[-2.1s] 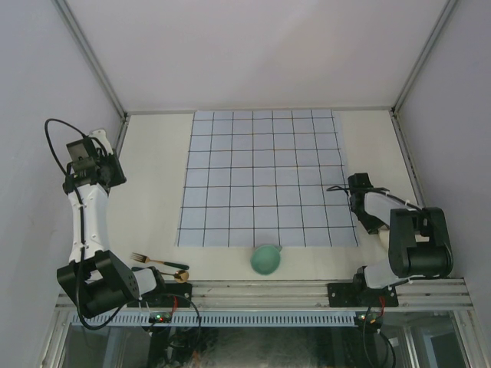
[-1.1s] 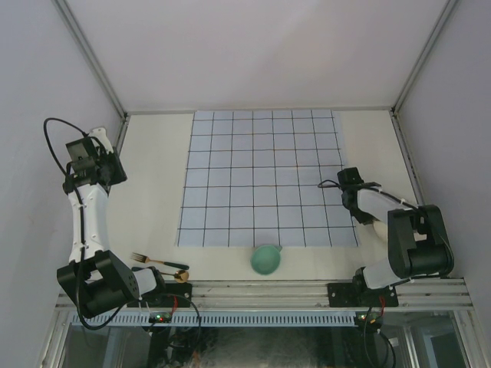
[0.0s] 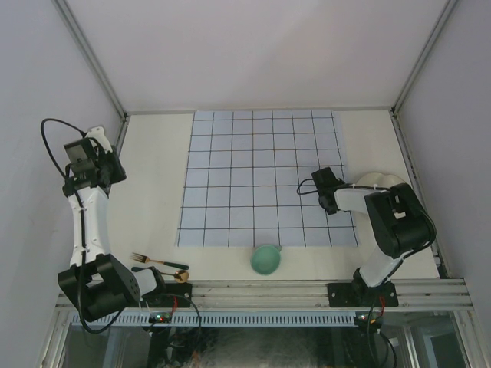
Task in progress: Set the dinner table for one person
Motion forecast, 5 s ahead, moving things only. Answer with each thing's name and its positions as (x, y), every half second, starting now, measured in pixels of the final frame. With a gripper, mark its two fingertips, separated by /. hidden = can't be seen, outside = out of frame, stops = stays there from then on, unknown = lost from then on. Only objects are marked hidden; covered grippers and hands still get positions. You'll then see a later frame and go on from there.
beige divided plate: (382, 199) (379, 189) (377, 187) (362, 179) (344, 170) (326, 162) (307, 161) (282, 165) (267, 164) (265, 167) (263, 169)
robot's left gripper: (115, 173)/(123, 171) (117, 177)/(124, 175) (118, 175)/(125, 173) (124, 180)/(131, 179) (123, 183)/(130, 180) (123, 183)/(129, 181) (123, 185)/(129, 182) (121, 185)/(128, 183) stops
robot's right gripper: (361, 199)/(363, 198) (358, 192)/(359, 190) (355, 190)/(357, 188) (354, 189)/(355, 187) (343, 179)/(344, 177) (312, 176)/(313, 174) (289, 174)/(290, 171) (269, 184)/(269, 182) (254, 181)/(254, 179) (254, 185)/(254, 183) (252, 187)/(252, 185)

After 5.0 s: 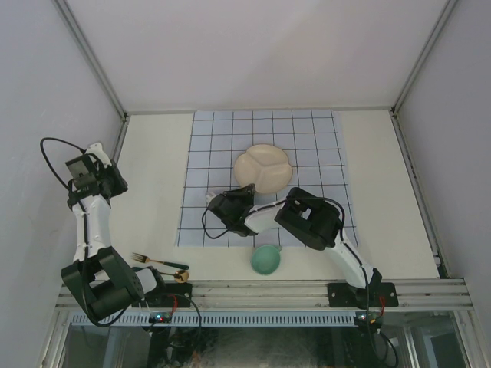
robot's right gripper: (252, 187)/(252, 185) (252, 187)/(252, 185) (251, 191)/(251, 175) (242, 199)/(241, 184) (231, 180)/(236, 163) (288, 128)/(307, 115) (310, 157)/(327, 150) (294, 143)/(304, 139) (284, 151)/(294, 147) (281, 158)/(290, 155) (284, 158)/(293, 156)

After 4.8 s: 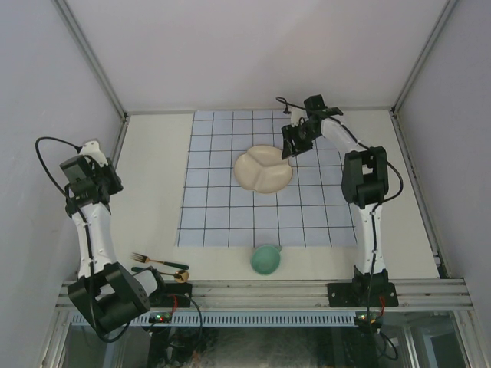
robot's right gripper: (284, 158)/(293, 155) (282, 163)/(291, 162) (281, 163)/(288, 163) (279, 163)/(285, 163) (282, 162)/(282, 162) (280, 162)/(281, 162) (283, 162)/(284, 162) (286, 157)/(287, 157) stops

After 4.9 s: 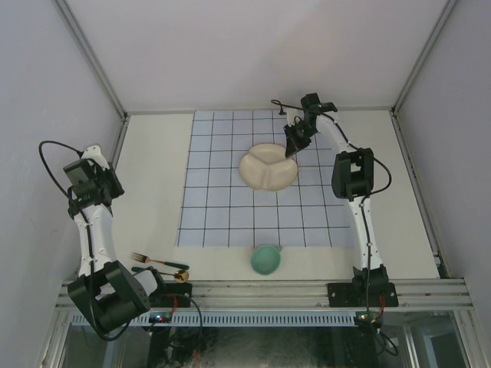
robot's left gripper: (112, 187)/(119, 185) (112, 187)/(119, 184) (112, 187)/(119, 185) (112, 187)/(119, 185) (111, 188)/(119, 185) (112, 188)/(119, 186) (113, 193)/(121, 190) (113, 193)/(121, 191) (112, 195)/(120, 192) stops
robot's right gripper: (288, 156)/(288, 156) (286, 153)/(286, 153) (284, 151)/(285, 151) (280, 155)/(288, 148) (289, 157)/(300, 146) (286, 224)/(292, 211) (275, 235)/(278, 219) (275, 245)/(276, 228) (294, 261)/(293, 243) (287, 259)/(285, 244) (281, 258)/(278, 243)

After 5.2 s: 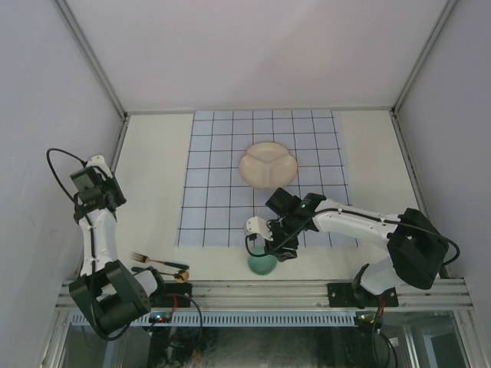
green cup: (262, 260) (257, 260) (252, 254) (253, 243) (258, 230) (265, 227) (271, 224) (274, 223) (278, 219) (288, 201) (304, 172)
robot's right gripper: (279, 261)/(277, 246) (274, 262)/(271, 252) (269, 256)/(268, 254) (270, 249)/(269, 247) (264, 225)/(264, 223) (269, 220)/(269, 218) (281, 221)/(281, 219) (286, 220)/(286, 218) (286, 218)/(286, 216) (292, 194)/(293, 192) (310, 147)/(312, 146)

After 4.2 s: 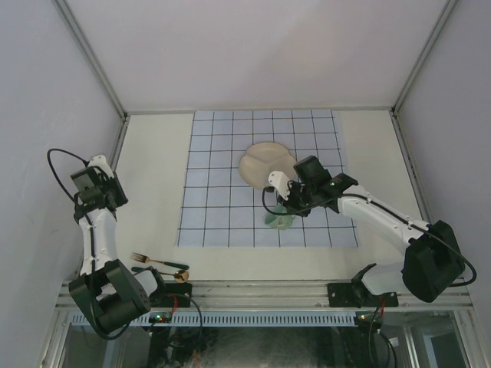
green cup: (280, 216) (296, 187) (311, 158) (326, 129) (330, 121) (323, 117) (321, 123) (320, 129) stops
robot's left gripper: (115, 198)/(122, 195) (115, 197)/(122, 195) (114, 197)/(122, 195) (114, 197)/(122, 194) (114, 198)/(122, 195) (113, 198)/(121, 195) (114, 198)/(122, 195) (114, 197)/(121, 195) (115, 199)/(123, 197) (109, 201)/(117, 199) (77, 221)/(84, 217)
robot's right gripper: (289, 211)/(289, 209) (299, 183)/(300, 181) (318, 134)/(320, 133) (333, 125)/(335, 125) (335, 117)/(337, 117) (324, 114)/(326, 113) (327, 138)/(328, 137) (319, 140)/(324, 138) (317, 146)/(328, 140) (322, 140)/(337, 132) (235, 190)/(242, 178)

